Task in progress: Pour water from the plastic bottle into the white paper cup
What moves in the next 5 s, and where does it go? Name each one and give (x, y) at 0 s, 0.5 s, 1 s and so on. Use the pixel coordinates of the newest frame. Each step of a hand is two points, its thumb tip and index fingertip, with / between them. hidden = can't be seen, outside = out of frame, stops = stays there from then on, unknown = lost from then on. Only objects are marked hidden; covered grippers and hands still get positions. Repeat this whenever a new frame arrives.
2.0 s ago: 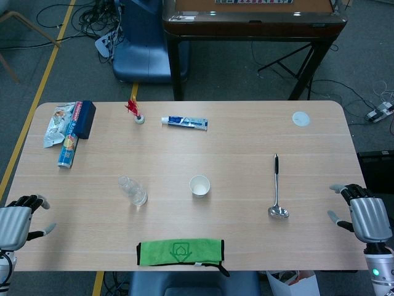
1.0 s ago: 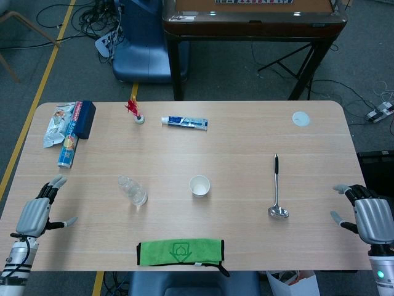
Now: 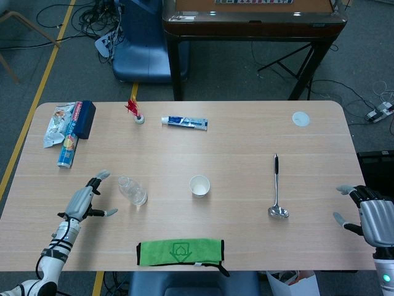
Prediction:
clear plastic bottle: (134, 191) (134, 191) (137, 192) (140, 191) (140, 191) (142, 191) (143, 190) (147, 189) (154, 187) (156, 185) (154, 182)
left robot hand: (117, 210)/(110, 173) (135, 207)/(130, 171) (143, 205)/(137, 170) (148, 199)/(139, 166) (150, 199)/(143, 171) (153, 198)/(148, 174) (154, 197)/(149, 181) (158, 197)/(152, 181) (163, 196)/(157, 181) (159, 194)/(156, 179) (153, 191)/(151, 178)

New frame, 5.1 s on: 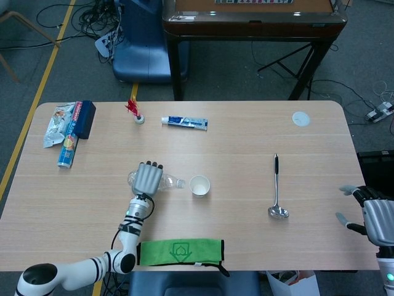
clear plastic bottle: (154, 181) (159, 184) (162, 181) (160, 177) (159, 175) (159, 175) (159, 175) (160, 177) (163, 181) (167, 183) (160, 170)
left robot hand: (152, 190)/(150, 178) (153, 189)/(149, 178) (156, 187)/(150, 176) (155, 185)/(146, 173) (155, 184)/(145, 171) (156, 183)/(146, 170) (156, 183)/(146, 170) (156, 185)/(146, 174) (160, 187)/(152, 176) (166, 189)/(160, 178) (166, 178)/(157, 165)

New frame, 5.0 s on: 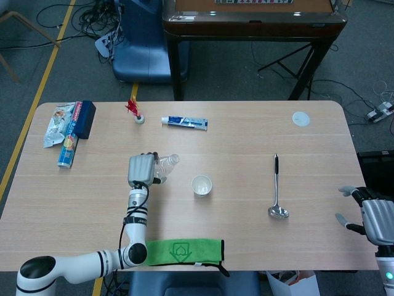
clear plastic bottle: (160, 170) (148, 168) (143, 171) (136, 177) (130, 179) (127, 180) (125, 182) (125, 184) stops
left robot hand: (166, 178)/(157, 165) (159, 174)/(150, 160) (157, 177)/(147, 162) (148, 183)/(140, 168) (143, 184)/(135, 171) (140, 184)/(131, 171) (138, 186)/(130, 169) (137, 189)/(129, 165) (135, 192)/(125, 163) (132, 197)/(122, 166) (122, 202)/(112, 168)

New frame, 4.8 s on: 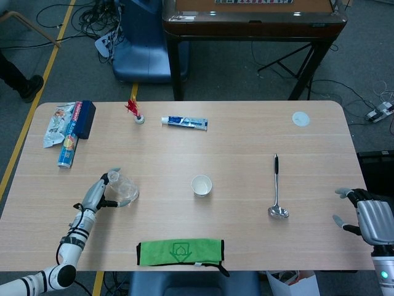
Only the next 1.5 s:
left robot hand: (130, 200)/(120, 168) (110, 204)/(101, 167) (82, 209)/(77, 176) (63, 225)/(60, 200)

